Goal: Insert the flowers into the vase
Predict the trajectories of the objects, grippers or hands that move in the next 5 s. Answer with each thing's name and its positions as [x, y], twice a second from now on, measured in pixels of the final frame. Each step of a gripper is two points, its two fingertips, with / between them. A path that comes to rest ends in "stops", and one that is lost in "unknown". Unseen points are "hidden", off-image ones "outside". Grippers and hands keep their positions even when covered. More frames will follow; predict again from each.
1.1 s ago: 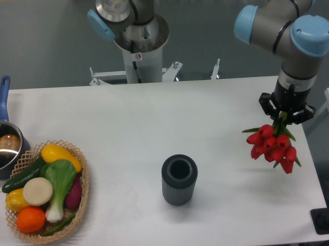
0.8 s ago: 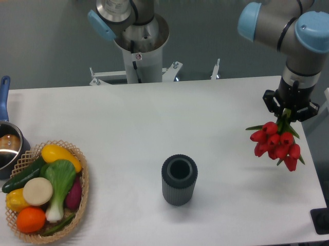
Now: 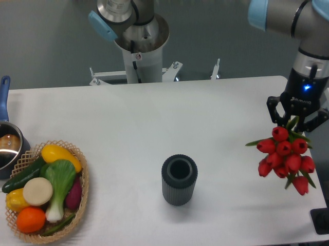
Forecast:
red tulip bouquet: [285, 155] [287, 159] [284, 150] [254, 146] [227, 146] [202, 150] [192, 156] [182, 161] [182, 166] [185, 171] [184, 167]
gripper: [286, 139]/[286, 139] [278, 151]/[278, 151] [272, 148]/[272, 148] [247, 147]/[247, 147] [205, 153]/[205, 153] [196, 154]/[196, 154] [189, 157]/[189, 157] [177, 161]/[176, 161] [187, 163]/[182, 158] [198, 169]/[178, 152] [207, 165]/[179, 145]

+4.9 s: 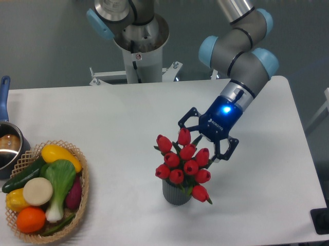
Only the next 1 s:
yellow banana: hidden [200, 242] [193, 222]
gripper: [203, 168]/[176, 147] [232, 148]/[202, 131] [282, 129]/[248, 122]

